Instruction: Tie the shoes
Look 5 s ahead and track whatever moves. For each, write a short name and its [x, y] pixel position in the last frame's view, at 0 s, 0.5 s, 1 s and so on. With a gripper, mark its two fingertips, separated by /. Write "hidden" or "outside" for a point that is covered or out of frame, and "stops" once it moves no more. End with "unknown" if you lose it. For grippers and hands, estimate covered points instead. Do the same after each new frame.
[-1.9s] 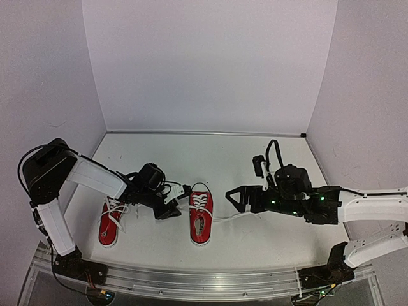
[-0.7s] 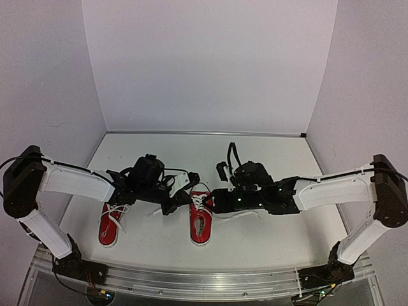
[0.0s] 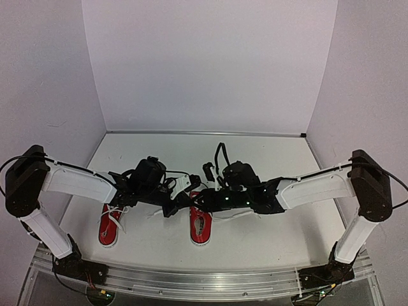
white shoelace: [205, 209] [205, 209] [205, 209] [206, 209] [207, 208] [207, 208] [207, 208] [207, 208] [207, 208] [206, 207] [201, 198]
left gripper: [194, 202]/[193, 201] [193, 203]/[192, 202] [192, 209]/[189, 201] [190, 208]/[185, 195] [197, 206]/[193, 197] [203, 205]/[200, 199] [203, 203]/[202, 202] stops
right gripper: [192, 202]/[193, 199] [191, 204]/[191, 202] [193, 203]/[194, 201] [200, 198]/[201, 196] [202, 198]/[202, 196] [203, 198]/[203, 196] [209, 200]/[209, 197] [232, 207]/[233, 203] [246, 218]/[246, 212] [241, 210]/[241, 205] [202, 164]/[203, 161]

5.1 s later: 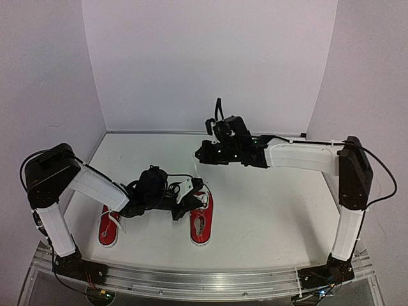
white shoelace: [200, 196] [201, 202] [201, 202] [201, 202] [200, 202] [198, 202] [194, 201] [194, 201] [194, 201] [193, 200] [189, 201]
left gripper: [204, 205]/[203, 203] [203, 205]/[202, 203] [203, 205]/[202, 203] [203, 205]/[202, 203] [202, 205]/[201, 202] [198, 201]/[193, 190] [189, 179]/[184, 170] [189, 185]/[185, 178] [187, 189]/[185, 184] [172, 181]/[171, 179] [149, 194]/[148, 191]
right gripper: [194, 155]/[195, 152] [188, 172]/[189, 170] [195, 194]/[196, 191] [198, 199]/[199, 196] [200, 202]/[200, 200] stops

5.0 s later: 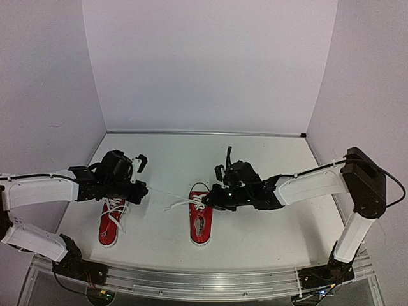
white shoelace: [189, 201] [189, 207] [197, 212] hidden [205, 210] [203, 210] stops
left gripper: [148, 191]/[147, 188] [164, 234]/[164, 231] [194, 274]/[196, 271] [222, 251]/[224, 249] [241, 237]/[238, 231] [227, 225]/[217, 213] [196, 195]/[180, 180] [187, 189]/[173, 178] [189, 191]/[180, 185] [196, 191]/[193, 189] [193, 195]/[192, 193]
right gripper: [201, 201]/[202, 200] [201, 202]/[202, 200] [201, 202]/[202, 200] [201, 202]/[202, 200] [201, 201]/[202, 200] [202, 200]/[202, 198] [197, 197]/[198, 194] [190, 197]/[192, 194] [180, 198]/[185, 191] [191, 193]/[195, 189] [196, 196]/[198, 192]

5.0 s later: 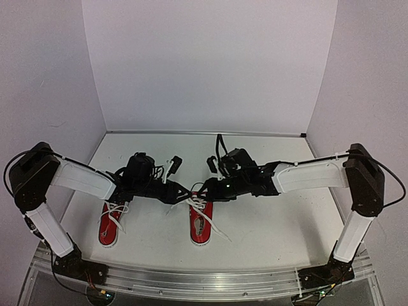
left gripper: [193, 195]/[192, 193] [189, 198]/[189, 196] [190, 197]/[189, 196] [190, 196]/[190, 195] [188, 198]/[188, 196] [185, 197]/[183, 193] [185, 199]/[181, 190] [192, 212]/[189, 205] [196, 209]/[193, 204] [198, 209]/[195, 205] [198, 206]/[196, 203]
right gripper: [196, 196]/[198, 193] [197, 203]/[198, 200] [197, 204]/[198, 201] stops

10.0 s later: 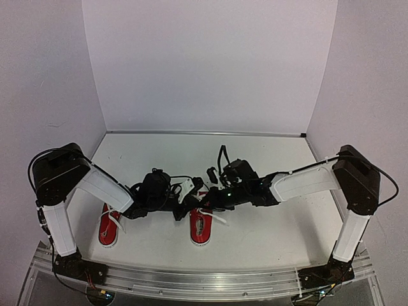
left gripper: [201, 204]/[200, 202] [202, 204]/[201, 202] [202, 204]/[201, 202] [202, 204]/[201, 202] [202, 204]/[201, 202] [202, 204]/[201, 202] [202, 204]/[201, 202] [202, 205]/[199, 200] [194, 206]/[190, 198] [192, 202]/[188, 193] [196, 197]/[193, 192]

